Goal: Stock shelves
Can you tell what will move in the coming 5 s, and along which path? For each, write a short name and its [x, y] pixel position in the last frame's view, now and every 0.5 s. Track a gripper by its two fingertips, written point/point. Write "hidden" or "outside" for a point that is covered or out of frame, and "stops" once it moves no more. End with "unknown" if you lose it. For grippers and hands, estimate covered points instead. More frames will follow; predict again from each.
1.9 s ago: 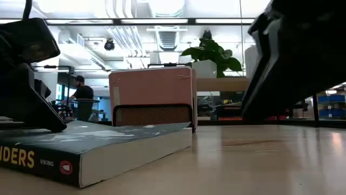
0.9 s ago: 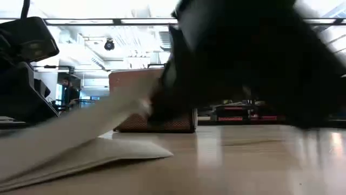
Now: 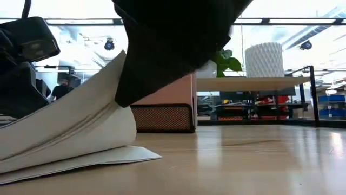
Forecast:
black paperback book: [51, 133] [51, 135] [46, 136] [40, 136] [36, 136] [37, 134] [32, 133] [34, 129] [39, 125] [54, 120] [114, 104]
left gripper: [61, 126]/[66, 122] [61, 125]/[67, 122] [65, 123]/[71, 120] [68, 121]/[74, 118] [71, 120]/[77, 116] [71, 120]/[77, 116] [70, 119]/[75, 116] [69, 118]/[75, 115] [70, 117]/[75, 114] [74, 115]/[78, 111] [80, 112]/[83, 108]
right gripper: [120, 104]/[127, 68] [128, 118]/[126, 75] [110, 126]/[113, 85] [91, 134]/[100, 95] [73, 140]/[90, 103] [54, 140]/[88, 106] [43, 146]/[74, 107] [32, 141]/[66, 104] [29, 132]/[65, 100] [49, 123]/[80, 92] [133, 99]/[147, 68]

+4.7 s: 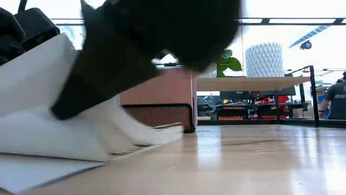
black paperback book: [62, 115] [149, 97] [182, 69] [203, 51] [204, 51] [205, 51] [208, 53] [204, 51] [213, 45] [222, 38] [222, 36]
left gripper: [77, 113]/[81, 109] [82, 111]/[84, 107] [88, 115]/[90, 110] [92, 117]/[94, 111] [93, 117]/[94, 111] [93, 116]/[95, 110] [93, 116]/[95, 110] [93, 116]/[95, 110] [96, 110]/[98, 103] [98, 104]/[101, 96] [96, 61]/[99, 55]
right gripper: [57, 115]/[86, 84] [183, 88]/[187, 57] [209, 38]/[219, 30] [225, 7]/[238, 13] [226, 5]/[239, 10] [227, 3]/[241, 8] [230, 3]/[243, 8] [224, 2]/[238, 7] outside outside outside

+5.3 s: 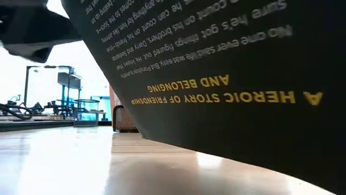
black paperback book: [222, 35] [181, 30] [145, 23] [108, 16] [122, 26] [134, 20] [139, 13] [146, 4] [166, 18] [170, 42] [169, 63]
left gripper: [95, 36]/[97, 30] [105, 8]/[103, 3] [96, 5]/[96, 5] [86, 3]/[89, 6] [111, 19]/[108, 23] [117, 18]/[114, 22] [121, 12]/[118, 17] [116, 18]/[114, 21] [113, 39]/[112, 43] [113, 45]/[112, 48] [111, 47]/[110, 50]
right gripper: outside outside outside outside outside outside outside outside [169, 22]/[173, 24] [169, 38]/[173, 40] [167, 58]/[172, 59]

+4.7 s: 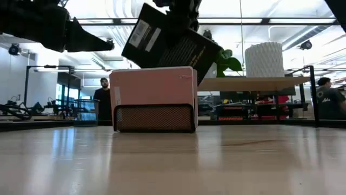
black paperback book: [170, 52] [169, 70] [165, 87] [160, 97] [161, 99] [161, 99] [161, 99] [165, 99] [169, 99] stops
black mesh file holder: [155, 117] [155, 117] [155, 117] [155, 117] [155, 117] [155, 117] [155, 117] [159, 117] [164, 117] stops
pink notebook: [153, 98] [153, 98] [153, 98] [153, 98] [153, 98] [153, 98] [153, 98] [159, 98] [166, 99] stops
left gripper: [112, 45]/[111, 48] [111, 48]/[110, 50] [111, 48]/[110, 50] [108, 57]/[106, 59] [104, 81]/[101, 83] [100, 97]/[95, 98] [105, 117]/[101, 116] [116, 128]/[114, 124] [125, 129]/[124, 124] [126, 129]/[125, 124] [124, 126]/[125, 122]
right gripper: [169, 47]/[173, 48] [167, 66]/[171, 67] [169, 79]/[173, 79] [177, 70]/[181, 68] [179, 54]/[182, 53] [189, 43]/[191, 41] [209, 19]/[212, 19] [224, 22]/[227, 22] [227, 54]/[231, 53] [223, 85]/[226, 84] [217, 95]/[219, 92]

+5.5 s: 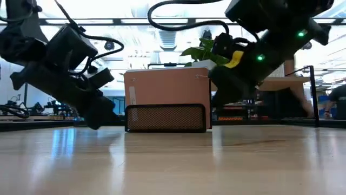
black paperback book: [171, 99] [171, 99] [171, 99] [171, 99] [170, 99] [178, 99] [215, 97] [218, 99] [208, 97] [180, 95] [152, 97]
black mesh file holder: [165, 117] [165, 117] [165, 117] [165, 117] [165, 117] [175, 117] [211, 114] [212, 115] [202, 115] [174, 113] [149, 113]
pink notebook: [168, 99] [163, 99] [163, 99] [161, 99] [161, 99] [169, 99] [203, 97] [203, 98] [192, 96] [166, 94] [142, 96]
left gripper: [122, 124]/[124, 120] [121, 125]/[122, 122] [121, 125]/[122, 122] [121, 125]/[123, 122] [126, 123]/[127, 121] [127, 118]/[129, 115] [124, 121]/[127, 118] [124, 121]/[127, 118] [122, 119]/[124, 116] [115, 112]/[117, 109] [107, 103]/[109, 101]
right gripper: [212, 105]/[211, 100] [209, 108]/[208, 103] [209, 106]/[211, 101] [193, 105]/[204, 103] [192, 119]/[203, 114] [196, 118]/[208, 114] [237, 114]/[246, 111] [236, 115]/[247, 112] [226, 114]/[238, 111] [202, 110]/[212, 108] [175, 106]/[184, 106]

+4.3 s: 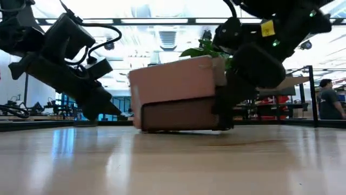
black paperback book: [191, 95] [163, 96] [140, 99] [125, 101] [125, 103] [126, 103] [126, 103] [126, 103] [126, 103] [128, 105] [130, 106]
black mesh file holder: [184, 113] [159, 113] [137, 116] [121, 117] [123, 116] [124, 116] [124, 116] [124, 116] [124, 116] [128, 116] [131, 116]
pink notebook: [176, 94] [151, 95] [129, 99] [114, 101] [117, 102] [118, 103] [117, 103] [117, 103] [117, 103] [123, 104] [126, 105]
left gripper: [118, 115]/[121, 112] [110, 107]/[112, 104] [93, 105]/[98, 102] [72, 110]/[79, 107] [58, 114]/[62, 110] [73, 114]/[75, 110] [93, 113]/[95, 110] [112, 114]/[113, 110] [122, 121]/[125, 118] [133, 124]/[135, 120] [136, 122]/[139, 119]
right gripper: [212, 111]/[223, 109] [186, 108]/[195, 107] [152, 109]/[162, 108] [134, 111]/[143, 110] [135, 111]/[143, 109] [136, 107]/[144, 105] [135, 103]/[145, 101] [138, 95]/[146, 92] [150, 70]/[149, 67] [168, 68]/[165, 65] [178, 74]/[175, 70]

